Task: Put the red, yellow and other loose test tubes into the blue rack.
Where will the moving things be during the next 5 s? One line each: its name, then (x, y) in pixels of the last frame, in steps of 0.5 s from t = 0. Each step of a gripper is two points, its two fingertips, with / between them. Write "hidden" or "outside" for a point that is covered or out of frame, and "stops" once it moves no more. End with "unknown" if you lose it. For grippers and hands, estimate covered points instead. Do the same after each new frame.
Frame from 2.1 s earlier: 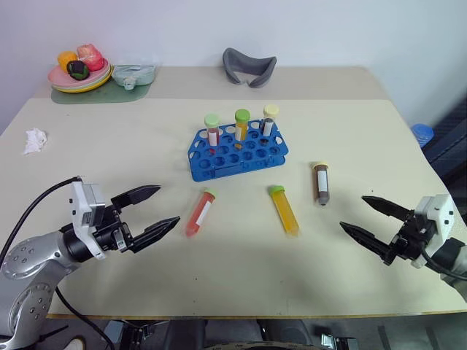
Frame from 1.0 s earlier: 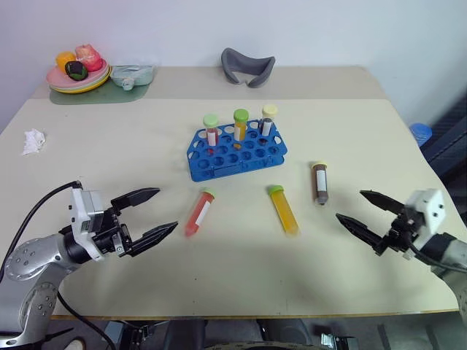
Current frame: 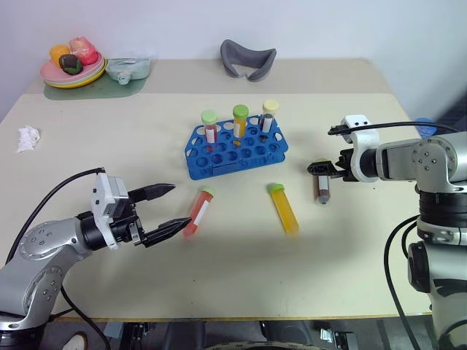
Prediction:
brown test tube with cream cap: (323, 182) (323, 182) (323, 181) (319, 161) (290, 93) (273, 105) (268, 120) (267, 128) (269, 133) (272, 135) (275, 136)
yellow test tube with green cap: (284, 209) (284, 209) (283, 208) (279, 207) (279, 207) (276, 206) (272, 206) (271, 206) (273, 206) (275, 206) (278, 206)
red test tube with light green cap: (198, 211) (198, 211) (198, 211) (196, 210) (195, 210) (191, 212) (189, 212) (189, 212) (190, 212) (192, 211) (194, 210)
blue test tube rack: (236, 148) (236, 148) (235, 148) (231, 148) (230, 148) (226, 148) (224, 148) (224, 148) (226, 148) (230, 149) (233, 149)
left gripper: (176, 186)/(192, 218) (181, 186)/(195, 222) (182, 186)/(196, 223) (181, 186)/(195, 222) (175, 178)/(193, 212) (167, 176)/(186, 208) (163, 175)/(184, 207) (162, 174)/(184, 205) (166, 173)/(186, 204) (173, 172)/(193, 202) (180, 170)/(199, 199)
right gripper: (332, 166)/(307, 169) (331, 170)/(307, 174) (327, 172)/(305, 176) (319, 152)/(307, 154) (297, 79)/(282, 78) (282, 88)/(268, 90) (277, 105)/(262, 107) (279, 110)/(259, 113) (284, 120)/(259, 126) (289, 142)/(265, 151) (294, 164)/(271, 177)

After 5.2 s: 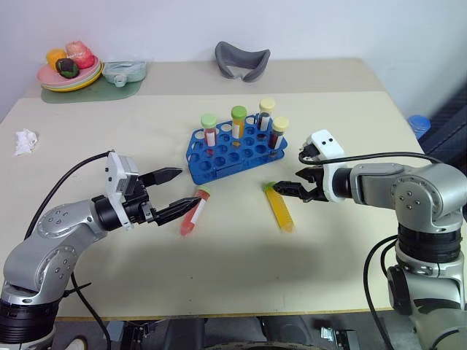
yellow test tube with green cap: (279, 206) (279, 206) (279, 206) (283, 204) (255, 144) (241, 128) (251, 127) (253, 129) (246, 131) stops
left gripper: (182, 170)/(201, 198) (181, 185)/(194, 218) (179, 190)/(188, 227) (177, 189)/(187, 227) (178, 179)/(190, 215) (169, 171)/(185, 201) (157, 167)/(177, 195) (151, 165)/(173, 192) (150, 166)/(172, 194) (148, 168)/(171, 195) (145, 168)/(169, 195)
right gripper: (296, 173)/(273, 187) (287, 183)/(263, 195) (282, 189)/(259, 199) (280, 191)/(267, 196) (254, 122)/(239, 129) (249, 109)/(230, 112) (262, 111)/(244, 111) (265, 115)/(246, 113) (257, 116)/(240, 116) stops

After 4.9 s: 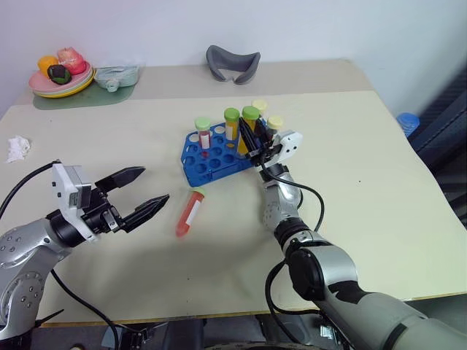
brown test tube with cream cap: (271, 136) (274, 135) (276, 135) (277, 136) (279, 135) (288, 135) (292, 136) (290, 136) (296, 137) stops
yellow test tube with green cap: (247, 132) (248, 140) (250, 147) (252, 146) (254, 146) (262, 145) (266, 145) (265, 145) (270, 146) stops
red test tube with light green cap: (190, 211) (190, 211) (191, 211) (192, 211) (194, 211) (203, 212) (212, 215) (210, 215) (215, 215) stops
blue test tube rack: (230, 151) (232, 152) (235, 152) (237, 152) (239, 151) (246, 150) (249, 150) (248, 150) (253, 151) stops
left gripper: (145, 168)/(169, 195) (146, 168)/(170, 195) (149, 168)/(172, 195) (155, 168)/(182, 188) (161, 176)/(190, 188) (168, 188)/(195, 199) (170, 184)/(190, 197) (187, 181)/(202, 190) (151, 88)/(178, 99) (147, 22)/(164, 24) (195, 63)/(208, 83)
right gripper: (258, 118)/(240, 117) (262, 118)/(239, 121) (268, 117)/(238, 126) (286, 133)/(262, 155) (303, 167)/(295, 202) (295, 180)/(297, 219) (292, 179)/(293, 217) (292, 181)/(293, 219) (290, 177)/(289, 216) (289, 174)/(286, 212) (287, 171)/(284, 209)

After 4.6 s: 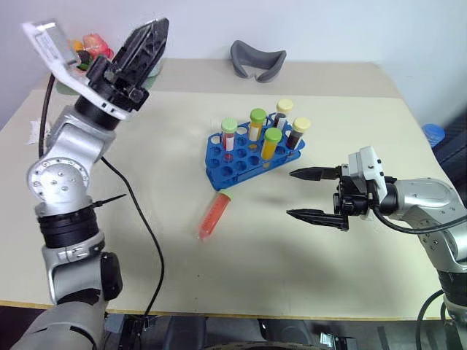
red test tube with light green cap: (215, 214) (215, 214) (213, 214) (212, 214) (211, 214) (211, 214) (203, 210) (195, 206) (189, 206) (179, 182) (173, 125)
left gripper: (156, 20)/(167, 19) (205, 74)/(218, 98) (197, 133)/(211, 151) (203, 160)/(219, 175) (211, 166)/(225, 187) (208, 177)/(219, 203) (205, 184)/(216, 209) (201, 188)/(210, 207) (194, 193)/(202, 202) (183, 169)/(190, 172) (166, 108)/(184, 114)
right gripper: (289, 174)/(286, 211) (287, 171)/(284, 209) (301, 184)/(297, 221) (308, 190)/(304, 227) (309, 190)/(304, 227) (303, 188)/(299, 225) (299, 187)/(296, 225) (298, 185)/(295, 223) (297, 182)/(293, 220) (298, 184)/(294, 222) (324, 178)/(309, 206)

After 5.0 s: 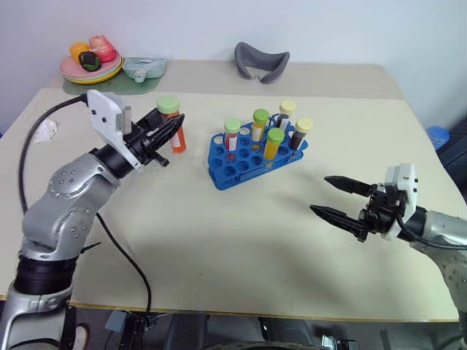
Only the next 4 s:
red test tube with light green cap: (173, 125) (206, 127) (233, 134) (246, 144) (248, 147) (246, 150) (241, 157) stops
left gripper: (166, 108)/(184, 114) (202, 107)/(216, 116) (235, 115)/(243, 126) (252, 126)/(258, 139) (254, 131)/(260, 144) (252, 135)/(257, 147) (248, 133)/(258, 152) (221, 133)/(240, 160) (176, 160)/(201, 183)
right gripper: (324, 178)/(309, 206) (324, 172)/(305, 201) (321, 168)/(298, 197) (317, 171)/(294, 198) (316, 174)/(294, 202) (316, 174)/(294, 203) (316, 172)/(293, 201) (318, 178)/(296, 205) (331, 192)/(309, 217)

